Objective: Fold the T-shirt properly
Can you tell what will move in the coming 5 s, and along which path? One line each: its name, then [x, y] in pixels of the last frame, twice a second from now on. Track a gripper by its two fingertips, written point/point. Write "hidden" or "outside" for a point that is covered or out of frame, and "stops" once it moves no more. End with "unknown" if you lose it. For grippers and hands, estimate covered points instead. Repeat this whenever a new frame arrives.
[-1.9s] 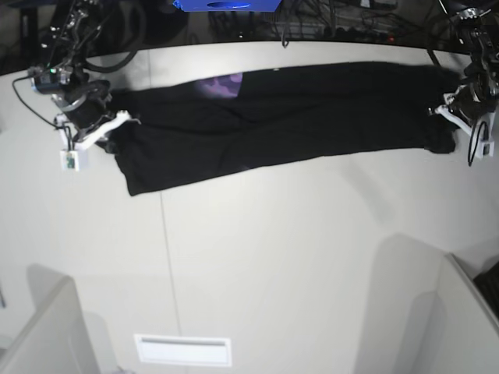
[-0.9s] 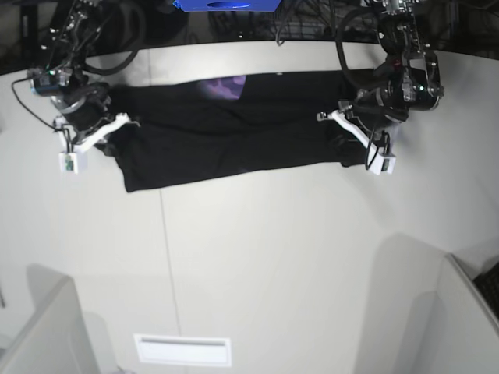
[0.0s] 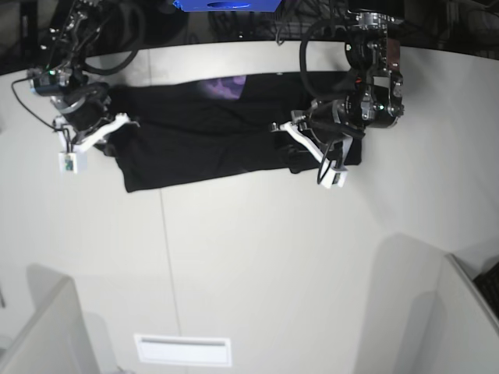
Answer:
black T-shirt with purple and orange print: [236, 127] [235, 127] [235, 127] [235, 127] [235, 127] [235, 127] [235, 127] [235, 127] [228, 127] [205, 131] [203, 132]
left gripper: [108, 153]/[112, 151] [108, 156]/[112, 154] [108, 156]/[112, 154] [106, 157]/[111, 156] [101, 162]/[107, 158] [99, 165]/[106, 156] [107, 157]/[113, 146] [132, 153]/[134, 137] [138, 146]/[140, 138] [119, 148]/[120, 143] [135, 157]/[140, 155]
right gripper: [286, 153]/[290, 157] [278, 149]/[282, 153] [277, 146]/[282, 153] [293, 149]/[299, 154] [359, 136]/[366, 140] [432, 113]/[439, 116] [401, 108]/[408, 110] [373, 116]/[380, 119] [350, 120]/[356, 123] [319, 126]/[324, 129] [296, 127]/[302, 130]

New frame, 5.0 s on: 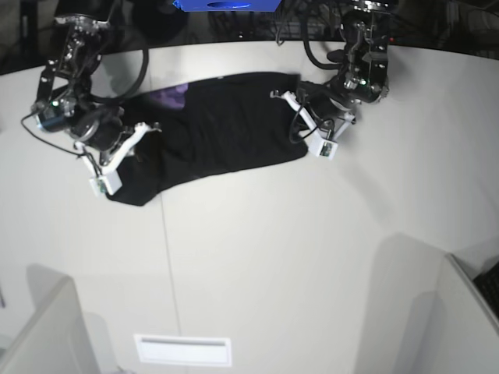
black T-shirt with purple and orange print: [203, 132] [231, 123] [237, 124] [243, 124] [244, 123] [246, 120] [248, 117] [254, 115] stops
left gripper: [135, 157]/[140, 155] [190, 135]/[195, 132] [231, 123]/[235, 121] [257, 121]/[261, 118] [261, 118]/[264, 115] [277, 111]/[281, 107] [293, 103]/[297, 98] [335, 86]/[331, 59] [207, 146]/[216, 143] [172, 148]/[179, 145] [140, 155]/[148, 153]
right gripper: [296, 127]/[302, 130] [299, 125]/[304, 129] [300, 125]/[305, 128] [303, 121]/[309, 124] [323, 110]/[329, 113] [365, 106]/[372, 108] [408, 102]/[416, 104] [448, 97]/[455, 99] [396, 76]/[403, 80] [305, 88]/[345, 111] [285, 101]/[301, 112]

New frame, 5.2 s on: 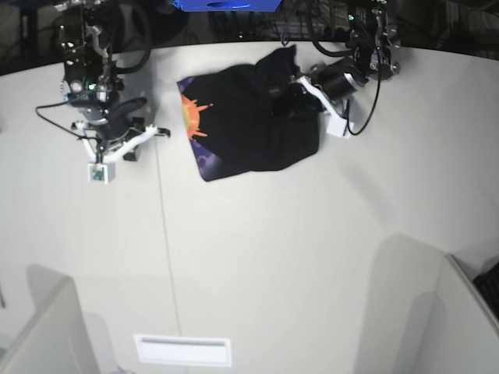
black T-shirt with purple and orange print: [252, 117] [279, 111] [267, 125] [261, 129] [255, 133] [249, 137] [254, 138] stops
left gripper: [128, 158]/[136, 157] [94, 149]/[102, 149] [95, 123]/[102, 123] [96, 122]/[103, 122] [97, 121]/[105, 121] [98, 120]/[106, 120] [99, 120]/[106, 120] [99, 120]/[107, 120] [98, 104]/[106, 104] [94, 79]/[102, 79] outside
right gripper: [278, 107]/[283, 112] [313, 138]/[316, 143] [257, 167]/[260, 171] [253, 171]/[256, 176] [249, 176]/[252, 181] [246, 180]/[249, 185] [244, 232]/[262, 231] [265, 259]/[297, 238] [354, 161]/[381, 122] [391, 82]/[400, 84] outside

